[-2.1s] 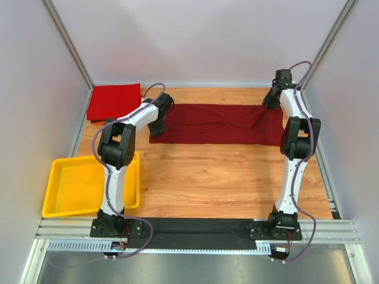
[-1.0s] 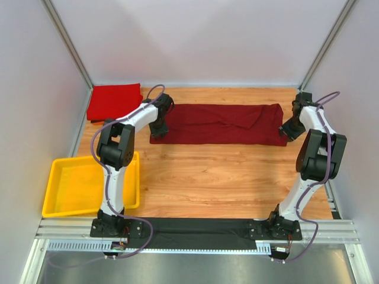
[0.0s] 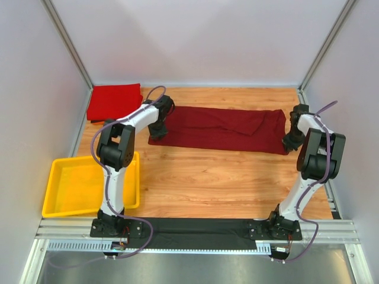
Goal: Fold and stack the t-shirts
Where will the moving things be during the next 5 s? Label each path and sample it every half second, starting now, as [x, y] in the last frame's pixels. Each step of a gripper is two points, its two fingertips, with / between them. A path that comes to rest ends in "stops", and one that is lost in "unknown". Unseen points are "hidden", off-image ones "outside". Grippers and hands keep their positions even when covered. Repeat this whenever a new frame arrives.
robot's left gripper: [154, 140]/[158, 139] [152, 143]/[157, 142] [153, 129]/[159, 128] [151, 124]/[156, 123] [152, 124]/[158, 122] [161, 127]/[166, 125] [157, 136]/[163, 134] [154, 136]/[160, 134] [159, 136]/[163, 135] [157, 151]/[161, 151] [164, 141]/[171, 140]
robot's right gripper: [288, 153]/[289, 153] [292, 151]/[296, 155] [252, 128]/[260, 136] [247, 125]/[255, 133] [242, 108]/[249, 116] [248, 118]/[251, 121] [264, 126]/[266, 127] [270, 120]/[273, 122] [269, 129]/[274, 135] [268, 138]/[274, 144] [266, 115]/[273, 119]

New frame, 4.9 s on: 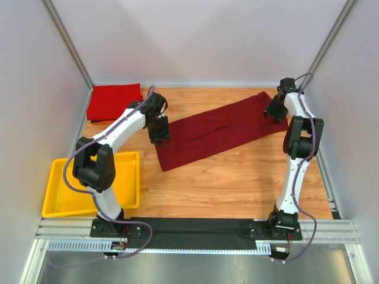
dark red t-shirt: [216, 131] [215, 130] [214, 131] [214, 131] [214, 131] [214, 131] [214, 133] [219, 140] stops
robot's left gripper: [163, 145]/[170, 144] [160, 132]/[166, 132] [154, 134]/[159, 133] [177, 135]/[184, 137] [174, 160]/[180, 163] [169, 164]/[172, 167] [173, 172]/[173, 172] [192, 188]/[192, 188] [207, 186]/[210, 188] [177, 167]/[182, 168] [160, 160]/[167, 162]
robot's right gripper: [267, 118]/[274, 123] [263, 108]/[271, 114] [274, 122]/[277, 125] [280, 125]/[285, 130] [283, 124]/[287, 128] [280, 124]/[285, 128] [283, 122]/[283, 122] [282, 114]/[282, 114] [280, 106]/[285, 111] [277, 114]/[282, 121] [267, 124]/[272, 131]

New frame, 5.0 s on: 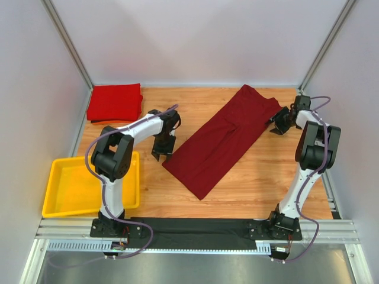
dark red t-shirt: [221, 143] [221, 143] [222, 144] [224, 150] stops
robot's left gripper: [159, 161]/[167, 162] [164, 163]/[164, 163] [170, 173]/[170, 173] [179, 192]/[179, 192] [172, 188]/[178, 187] [176, 182]/[181, 182] [175, 184]/[179, 184] [177, 189]/[182, 189] [181, 194]/[184, 195] [182, 196]/[182, 196] [177, 194]/[182, 195]
robot's right gripper: [266, 124]/[271, 130] [271, 126]/[272, 127] [272, 116]/[273, 118] [267, 108]/[268, 110] [255, 102]/[257, 104] [261, 99]/[263, 102] [258, 113]/[262, 117] [239, 176]/[247, 180] [237, 206]/[244, 210] [234, 210]/[236, 210] [237, 209]/[237, 209]

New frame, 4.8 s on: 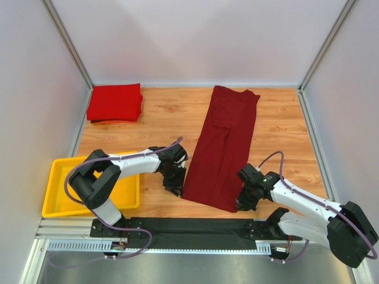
dark red t-shirt: [221, 150] [222, 150] [224, 152] [225, 153] [226, 153] [226, 153] [226, 153] [226, 153] [226, 152] [227, 144] [228, 135]
robot's left gripper: [179, 195]/[182, 195] [180, 197]/[185, 197] [183, 200]/[183, 200] [185, 200]/[185, 200] [181, 199]/[188, 200] [186, 202]/[188, 202] [182, 200]/[189, 200] [187, 202]/[191, 201] [189, 202]/[189, 202] [197, 185]/[197, 185] [202, 147]/[202, 147]
robot's right gripper: [237, 209]/[237, 209] [237, 209]/[237, 209] [243, 212]/[243, 212] [246, 212]/[246, 212] [246, 211]/[246, 211] [246, 210]/[246, 210] [245, 210]/[245, 210] [245, 210]/[245, 210] [247, 208]/[247, 208] [248, 192]/[248, 192] [252, 156]/[252, 156]

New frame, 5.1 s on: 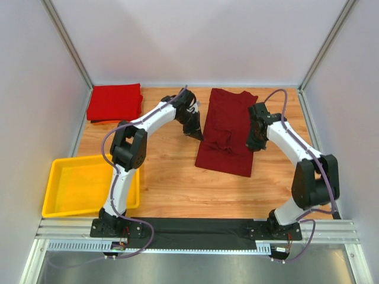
dark red t-shirt: [229, 133] [229, 129] [229, 128] [229, 127] [229, 127] [229, 126] [229, 125] [229, 125] [230, 129] [224, 138] [219, 147]
robot's left gripper: [203, 140]/[203, 140] [206, 128]/[206, 128] [211, 124]/[211, 124] [208, 121]/[208, 121] [208, 121]/[208, 121] [206, 121]/[208, 120] [196, 124]/[201, 123] [197, 148]/[201, 147] [202, 152]/[202, 152] [194, 164]/[194, 164] [182, 182]/[187, 181]
robot's right gripper: [251, 151]/[251, 151] [250, 137]/[250, 137] [252, 133]/[252, 133] [255, 132]/[255, 132] [254, 128]/[254, 128] [253, 124]/[255, 125] [253, 136]/[259, 140] [250, 155]/[255, 158] [251, 161]/[251, 161] [251, 170]/[251, 170] [245, 182]/[249, 185]

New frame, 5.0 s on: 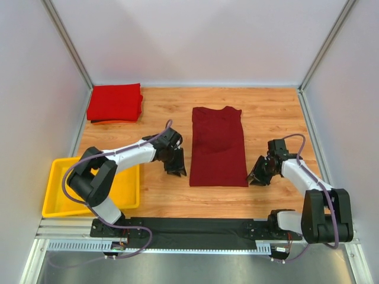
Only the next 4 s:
robot's left gripper: [181, 175]/[186, 174] [195, 155]/[199, 155] [187, 142]/[191, 141] [191, 137]/[195, 136] [193, 139]/[197, 139] [197, 137]/[197, 137] [198, 134]/[198, 134] [198, 134]/[200, 134] [178, 138]/[184, 137]
robot's right gripper: [246, 180]/[250, 183] [243, 144]/[246, 146] [244, 148]/[245, 148] [240, 139]/[244, 140] [239, 141]/[243, 142] [241, 143]/[241, 143] [245, 144]/[245, 144] [246, 143]/[247, 144] [245, 153]/[252, 159]

